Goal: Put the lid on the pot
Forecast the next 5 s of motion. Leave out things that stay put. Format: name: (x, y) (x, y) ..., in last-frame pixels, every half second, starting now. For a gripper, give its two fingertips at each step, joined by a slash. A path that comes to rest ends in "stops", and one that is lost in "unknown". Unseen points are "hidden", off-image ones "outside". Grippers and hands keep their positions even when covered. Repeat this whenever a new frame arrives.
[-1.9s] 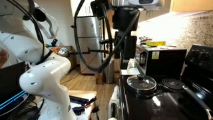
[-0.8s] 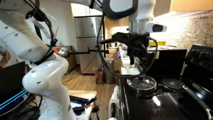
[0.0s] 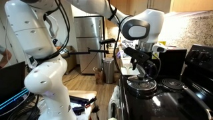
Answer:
gripper: (145, 78)/(134, 70) (144, 76)/(135, 70) (137, 73)/(131, 69) (138, 79)/(134, 74) (140, 79)/(137, 75) (141, 81)/(139, 77) stops

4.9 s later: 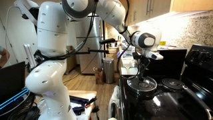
glass lid with black knob: (142, 84) (143, 84) (143, 83) (145, 80) (149, 73) (162, 72) (182, 84) (194, 103) (196, 115) (196, 119) (194, 119)
gripper: (142, 81)/(140, 76) (141, 81)/(140, 78) (142, 81)/(141, 77) (143, 76)/(142, 73) (148, 68)/(146, 66) (159, 65)/(156, 63) (183, 70)/(177, 67) (211, 94)/(200, 86) outside outside outside

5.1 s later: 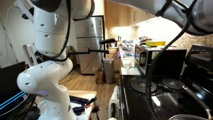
glass lid with black knob: (194, 119) (192, 119) (191, 119) (191, 119) (189, 119) (186, 119) (184, 119) stops
gripper: outside outside outside outside outside outside outside outside outside/(185, 119) outside/(194, 110) outside/(191, 86)

